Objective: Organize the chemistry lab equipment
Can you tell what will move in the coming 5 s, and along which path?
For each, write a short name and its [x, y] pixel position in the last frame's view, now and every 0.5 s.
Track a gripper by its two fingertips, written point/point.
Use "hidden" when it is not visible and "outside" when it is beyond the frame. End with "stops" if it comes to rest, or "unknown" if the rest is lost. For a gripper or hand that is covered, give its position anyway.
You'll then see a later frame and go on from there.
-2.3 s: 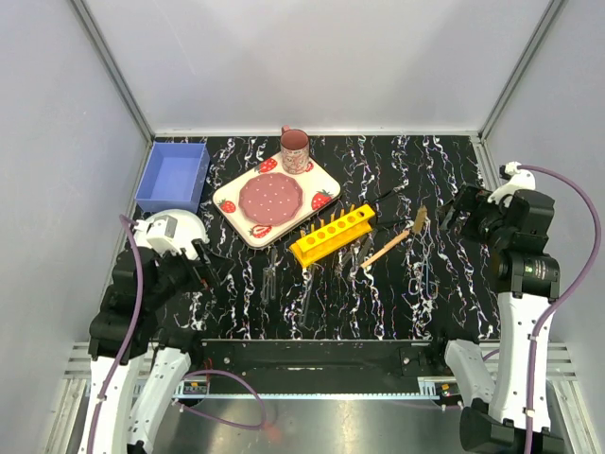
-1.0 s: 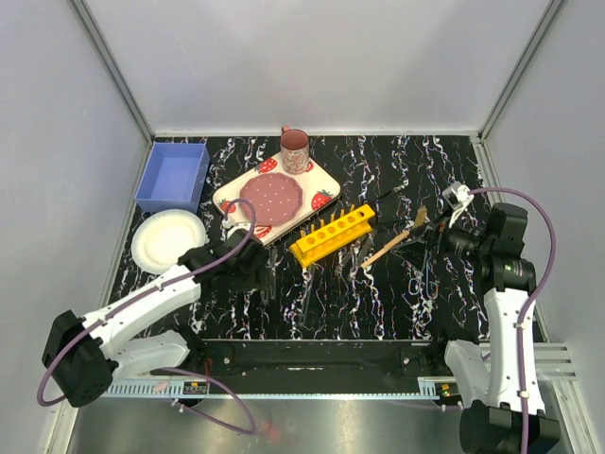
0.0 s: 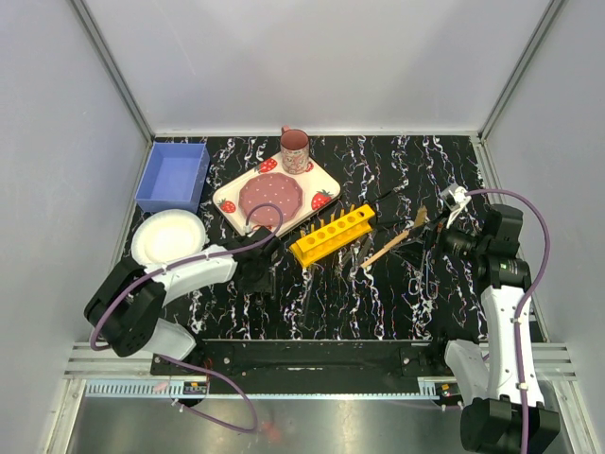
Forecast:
short glass test tube: [266, 286] [264, 281] [276, 262] [348, 256] [355, 250] [361, 244] [362, 227] [363, 205] stops
robot's left gripper: [255, 291]/[265, 291] [256, 291]/[260, 291] [277, 271]/[281, 272] [344, 266]/[348, 269] [353, 270]/[357, 273] [352, 269]/[356, 272] [295, 253]/[323, 266] [242, 282]/[269, 280] stops
robot's right gripper: [392, 248]/[409, 232] [392, 248]/[409, 232] [390, 244]/[400, 225] [362, 260]/[366, 247] [358, 256]/[365, 250] [356, 255]/[358, 253] [360, 219]/[363, 216] [361, 193]/[366, 190] [363, 189]/[367, 185] [363, 190]/[367, 187] [365, 193]/[369, 190]

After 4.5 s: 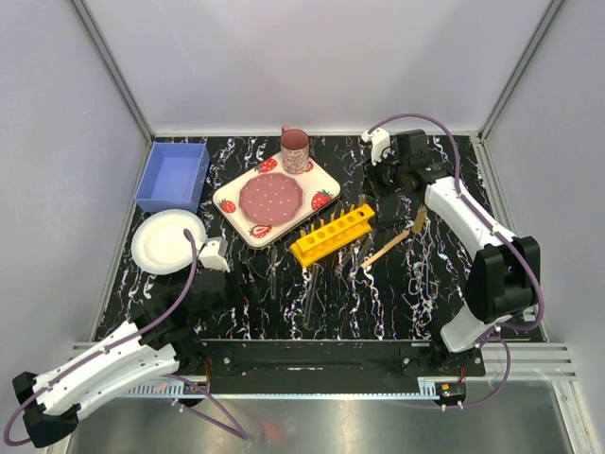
short glass test tube: [363, 199] [365, 200] [365, 204] [365, 209] stops
robot's left gripper: [241, 285]/[269, 282] [242, 285]/[269, 283] [242, 286]/[269, 284] [242, 286]/[270, 284] [242, 286]/[270, 284] [243, 287]/[271, 284] [241, 285]/[270, 282] [253, 269]/[282, 269] [299, 283]/[318, 288] [308, 291]/[318, 295] [311, 298]/[314, 299]
robot's right gripper: [363, 190]/[367, 187] [365, 194]/[369, 191] [364, 202]/[368, 199] [362, 211]/[366, 208] [360, 212]/[364, 209] [358, 215]/[364, 210] [358, 215]/[375, 197] [382, 237]/[402, 218] [387, 238]/[407, 224] stops

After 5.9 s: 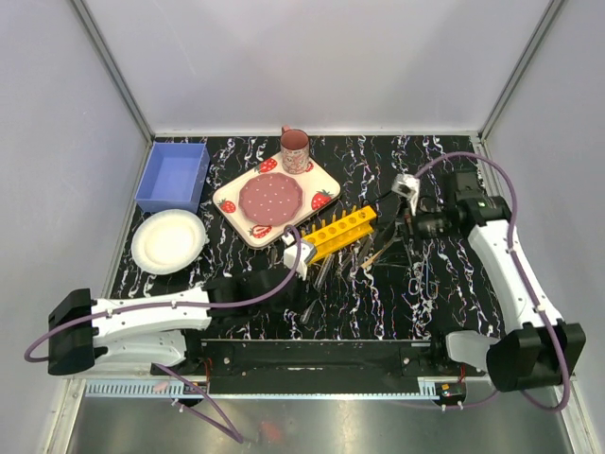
large glass test tube: [317, 288] [328, 281] [336, 279] [339, 276] [339, 269] [338, 229] [351, 197] [356, 191] [357, 193] [360, 198] [359, 200]
robot's left gripper: [315, 291]/[318, 293] [328, 281]/[331, 283] [334, 280]/[337, 282] [338, 279]/[340, 281] [336, 274]/[339, 277] [282, 256]/[311, 266] [245, 280]/[274, 281] [243, 283]/[272, 283] stops
robot's right gripper: [374, 260]/[379, 240] [351, 255]/[358, 247] [340, 257]/[347, 250] [338, 255]/[341, 252] [338, 250]/[340, 248] [339, 211]/[341, 208] [349, 180]/[352, 176] [353, 182]/[356, 178] [353, 182]/[356, 178] [357, 189]/[361, 185] [355, 191]/[358, 188]

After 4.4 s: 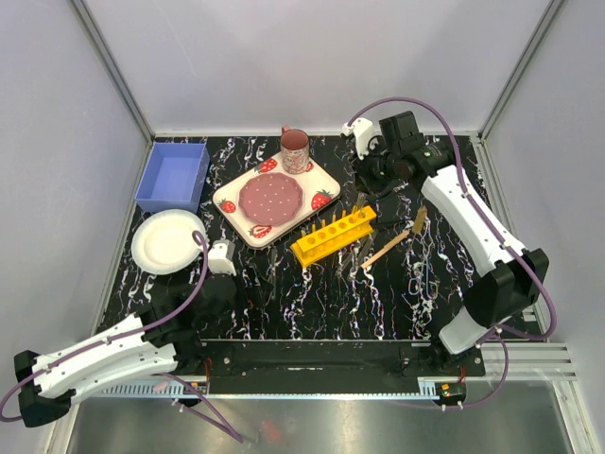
large glass test tube: [360, 198] [359, 200] [358, 208] [357, 215] stops
slim glass test tube: [273, 273] [273, 273] [273, 273] [273, 273] [273, 273] [273, 273] [273, 273] [273, 273] [273, 275] [279, 276] [305, 268]
robot's left gripper: [242, 286]/[271, 285] [242, 287]/[271, 287] [242, 287]/[271, 287] [242, 288]/[271, 288] [244, 289]/[273, 289] [243, 287]/[272, 284] [258, 283]/[280, 283] [268, 287]/[278, 288] [273, 287]/[276, 288] [271, 294]/[273, 294] [299, 292]/[302, 294]
robot's right gripper: [357, 187]/[361, 184] [355, 190]/[358, 187] [353, 203]/[356, 200] [351, 210]/[354, 207] [346, 217]/[355, 206] [366, 212]/[385, 187] [378, 250]/[397, 233] [379, 245]/[398, 230] [379, 247]/[397, 231] [381, 253]/[394, 231] [365, 275]/[366, 251]

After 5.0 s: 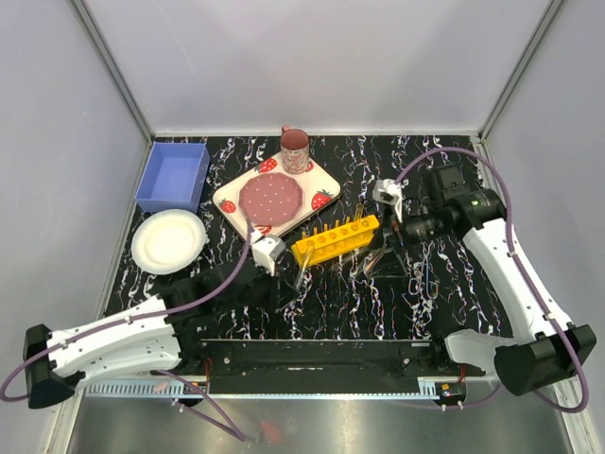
slim glass test tube: [303, 269] [345, 258] [344, 260] [343, 253] [353, 223] [354, 210] [351, 209] [349, 214] [348, 218] stops
robot's left gripper: [296, 292]/[298, 293] [330, 285]/[332, 287] [332, 285]/[334, 287] [322, 274]/[338, 289] [271, 268]/[298, 282] [258, 280]/[285, 289] stops
robot's right gripper: [367, 272]/[369, 248] [349, 264]/[353, 252] [346, 254]/[346, 252] [346, 247]/[347, 245] [356, 213]/[358, 210] [353, 205]/[356, 202] [350, 205]/[352, 202] [347, 207]/[350, 204] [345, 211]/[347, 209] [343, 213]/[345, 210] [342, 216]/[344, 213]

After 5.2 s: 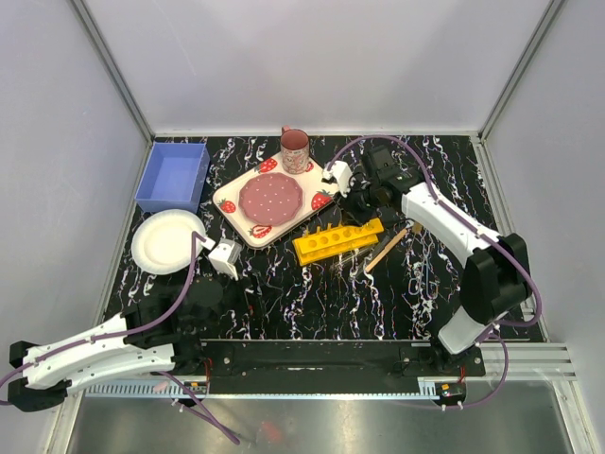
robot's right gripper: [344, 222]/[345, 219] [344, 223]/[346, 220] [342, 224]/[343, 220] [344, 227]/[344, 221] [334, 211]/[335, 198] [360, 224]/[369, 197] [367, 233]/[380, 209] [364, 227]/[374, 207] [366, 223]/[370, 215] [365, 220]/[368, 214] [362, 219]/[367, 208]

